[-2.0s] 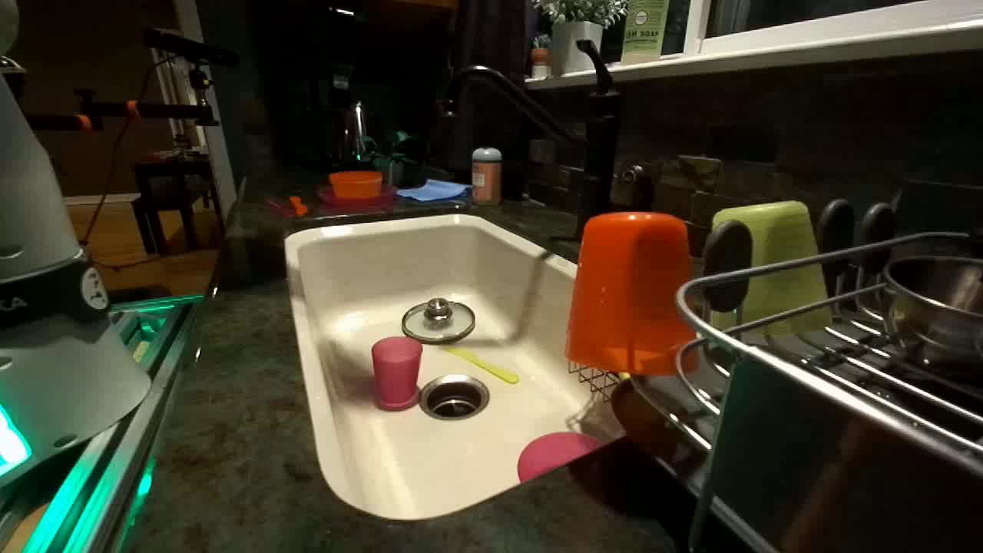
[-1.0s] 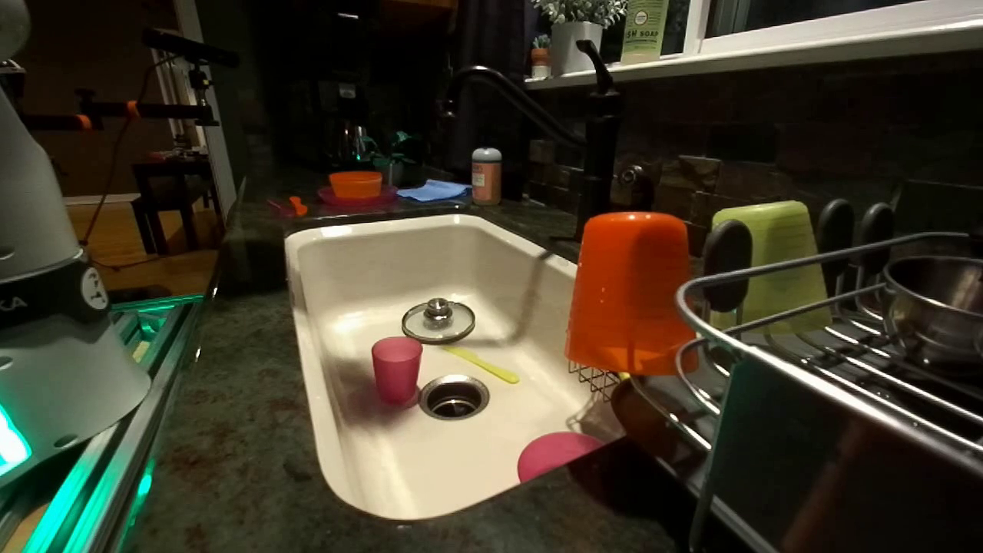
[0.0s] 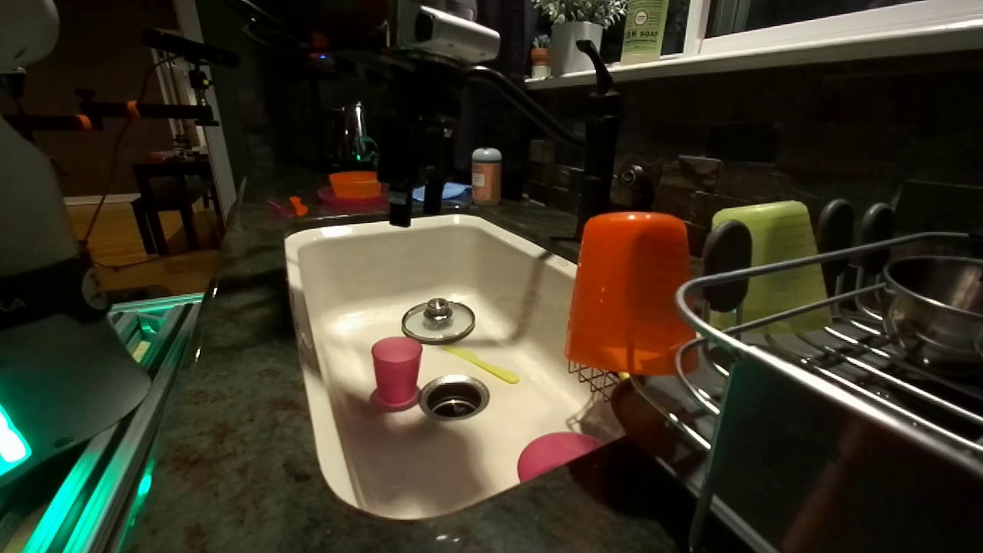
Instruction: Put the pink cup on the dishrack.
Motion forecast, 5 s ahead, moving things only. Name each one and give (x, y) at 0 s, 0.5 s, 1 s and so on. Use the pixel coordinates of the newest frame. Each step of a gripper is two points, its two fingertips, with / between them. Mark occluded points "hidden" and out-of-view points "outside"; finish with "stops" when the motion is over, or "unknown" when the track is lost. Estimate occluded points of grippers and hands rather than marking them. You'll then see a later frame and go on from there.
gripper: (403, 227)/(431, 216) (408, 288)/(437, 266) (415, 316)/(438, 286) (413, 325)/(436, 294) (419, 346)/(438, 310) (424, 367)/(436, 328) (423, 386)/(434, 346) (422, 397)/(433, 357) (418, 401)/(431, 361) (408, 401)/(424, 362) (400, 396)/(418, 357)

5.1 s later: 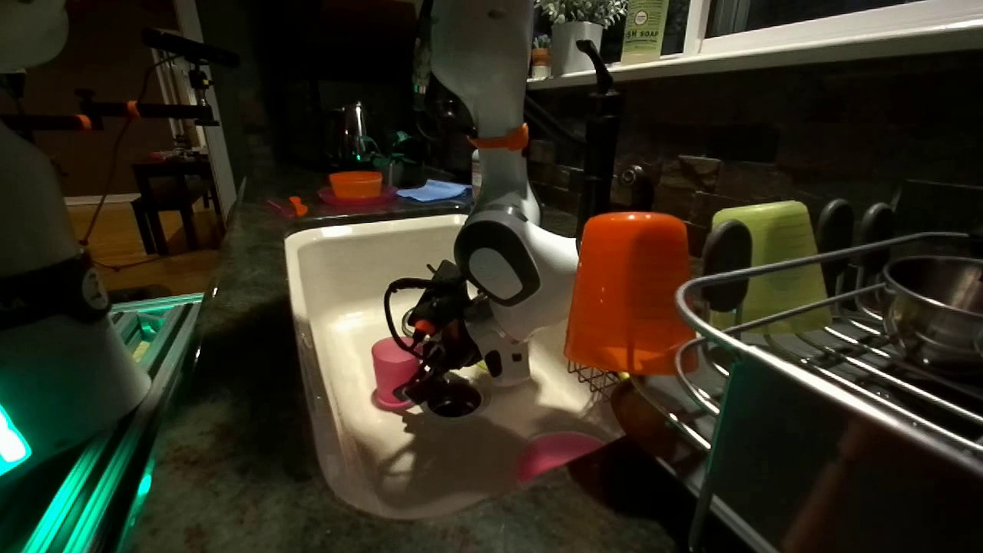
pink cup: (396, 373) (399, 368) (400, 366) (401, 365) (404, 361) (408, 346) (411, 332) (412, 323) (413, 314) (441, 305) (478, 296)
gripper: (399, 395)/(417, 357) (398, 393)/(415, 360) (399, 394)/(416, 362) (399, 391)/(414, 364) (400, 389)/(416, 362) (408, 377)/(424, 351) (406, 352)/(423, 328) (409, 342)/(429, 319) (416, 339)/(435, 316) (443, 328)/(453, 304) (489, 315)/(493, 292)

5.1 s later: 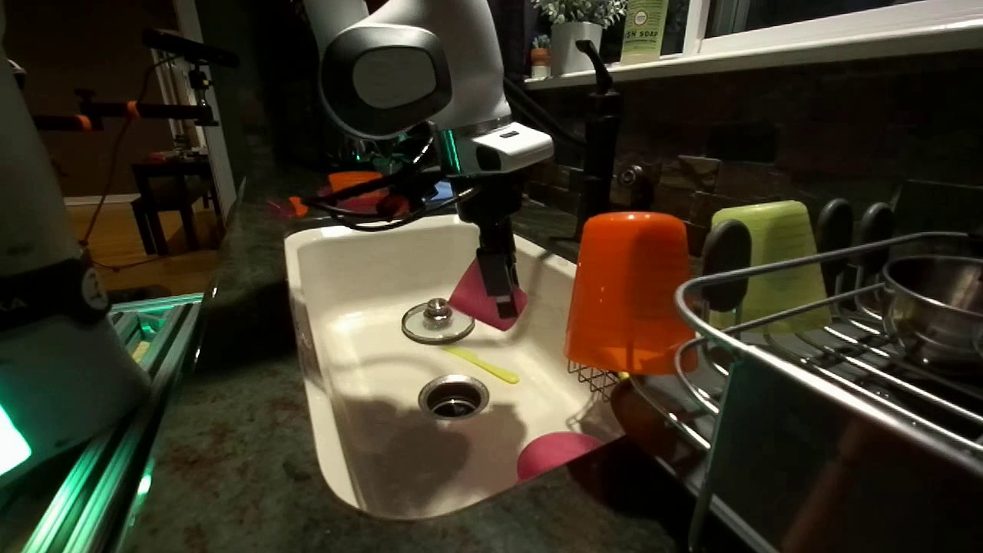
pink cup: (488, 293) (516, 285) (556, 268) (594, 247) (621, 222) (649, 192) (685, 155) (705, 135) (718, 119) (769, 99) (817, 86)
gripper: (508, 315)/(510, 291) (541, 305)/(540, 282) (571, 290)/(566, 266) (627, 264)/(616, 241) (649, 223)/(638, 204) (678, 183)/(664, 168) (729, 135)/(710, 128) (743, 119)/(722, 116) (756, 99)/(733, 100) (814, 63)/(781, 77) (863, 52)/(821, 70)

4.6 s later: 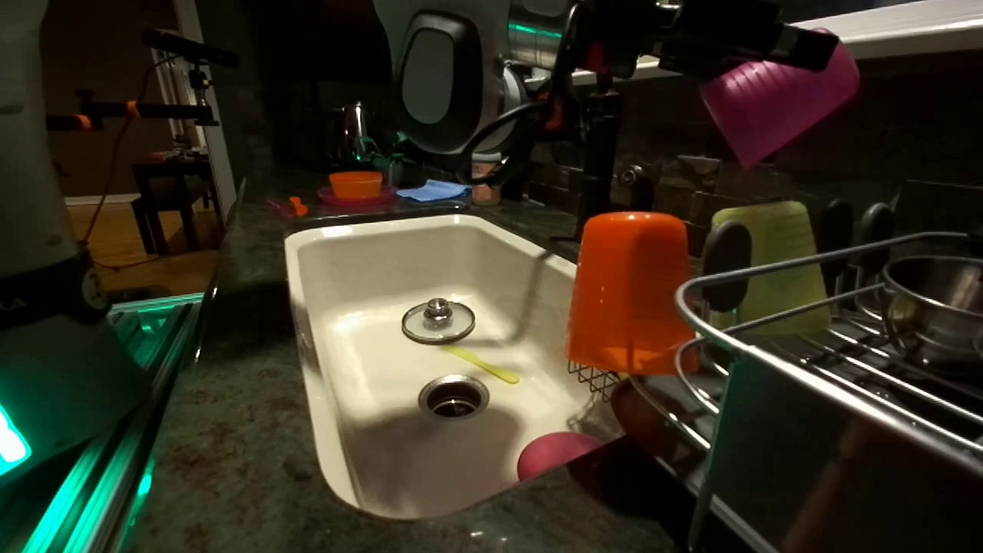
pink cup: (780, 95) (826, 84) (860, 80) (890, 83) (914, 93) (923, 110) (928, 124) (931, 136) (936, 147) (941, 158) (924, 172)
gripper: (829, 60)/(793, 75) (873, 48)/(830, 67) (926, 15)/(873, 42) (963, 32)/(903, 56) outside/(928, 61) outside/(931, 80) outside/(932, 96) outside/(936, 104) outside/(948, 110) outside/(956, 120) outside/(930, 140)

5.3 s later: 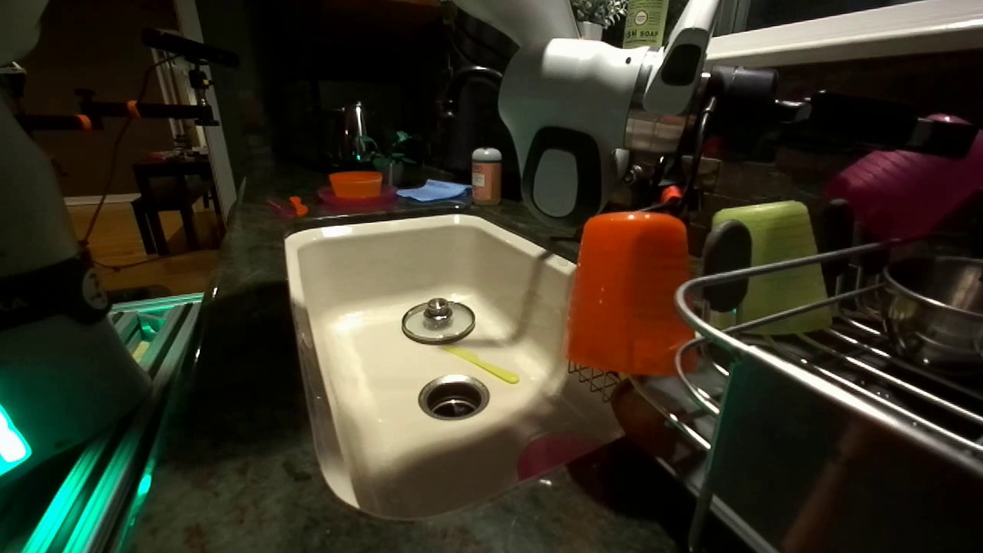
pink cup: (912, 180) (863, 252) stops
gripper: (970, 143)/(919, 149) (957, 139)/(894, 148) (905, 146)/(860, 159) (849, 120)/(816, 150) (805, 121)/(773, 157) (792, 89)/(760, 136) (800, 24)/(766, 87) outside/(770, 45) outside outside (735, 11)/(710, 38)

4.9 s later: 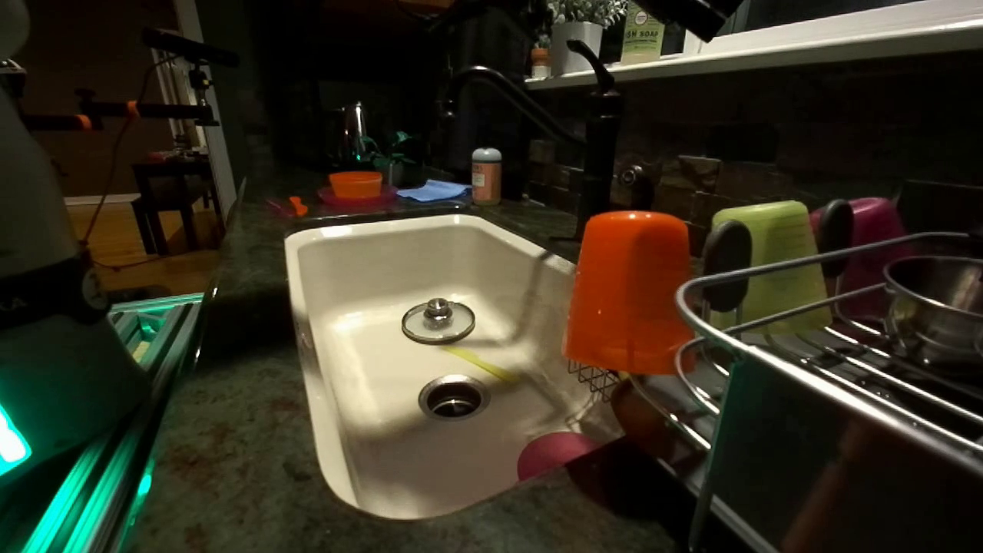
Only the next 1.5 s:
gripper: (747, 0)/(721, 30) (669, 18)/(660, 50) outside outside

